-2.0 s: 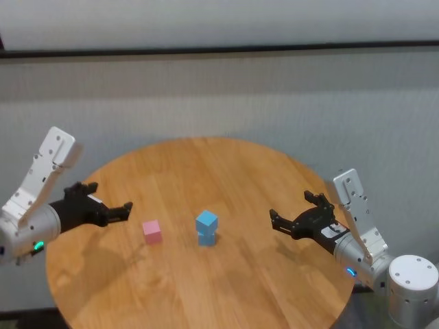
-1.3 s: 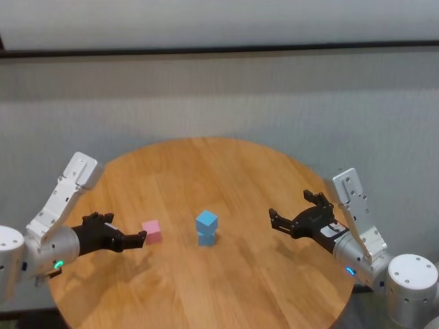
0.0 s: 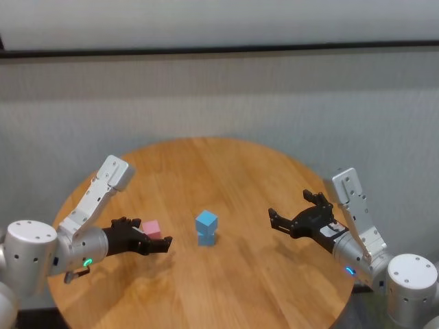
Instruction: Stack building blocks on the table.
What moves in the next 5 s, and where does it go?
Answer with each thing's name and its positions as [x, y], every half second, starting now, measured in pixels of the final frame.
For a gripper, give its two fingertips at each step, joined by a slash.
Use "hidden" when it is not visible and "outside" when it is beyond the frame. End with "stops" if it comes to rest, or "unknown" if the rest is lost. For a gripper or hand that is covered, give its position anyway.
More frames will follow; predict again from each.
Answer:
pink cube block: [152, 232] [152, 232] [152, 232] [152, 232] [152, 232] [153, 232] [155, 232] [150, 220] [141, 201] [147, 193] [165, 192]
robot's left gripper: [139, 219]/[168, 236] [140, 219]/[169, 235] [142, 219]/[171, 235] [143, 219]/[172, 235] [144, 219]/[173, 235] [148, 220]/[172, 234] [151, 221]/[168, 231] [146, 216]/[162, 225] [136, 194]/[152, 203] [146, 179]/[162, 189] [164, 179]/[180, 191]

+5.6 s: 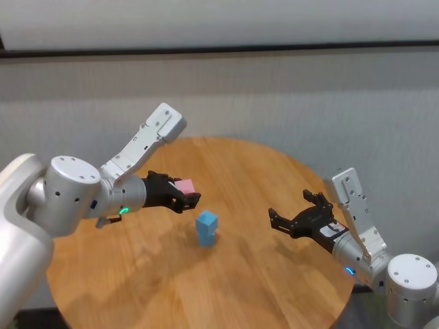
pink cube block: [185, 191] [195, 196] [198, 200] [198, 200] [200, 199] [204, 203] [205, 206] stops
robot's left gripper: [182, 179]/[198, 192] [191, 184]/[207, 197] [195, 189]/[211, 200] [194, 189]/[210, 199] [198, 189]/[214, 199] [202, 192]/[218, 203] [203, 195]/[219, 205] [203, 197]/[219, 207] [203, 196]/[219, 207] [199, 193]/[222, 207] [196, 182]/[225, 199]

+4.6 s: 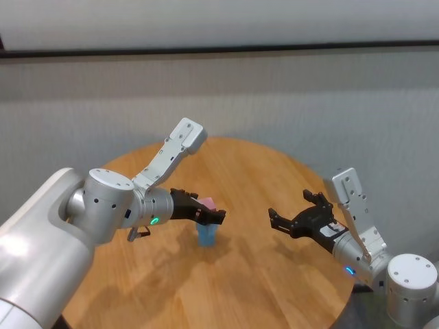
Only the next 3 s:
robot's left gripper: [198, 192]/[222, 207] [195, 178]/[225, 196] [185, 164]/[215, 182] [166, 164]/[196, 185] [149, 171]/[179, 192] [142, 173]/[173, 193] [144, 173]/[175, 193]

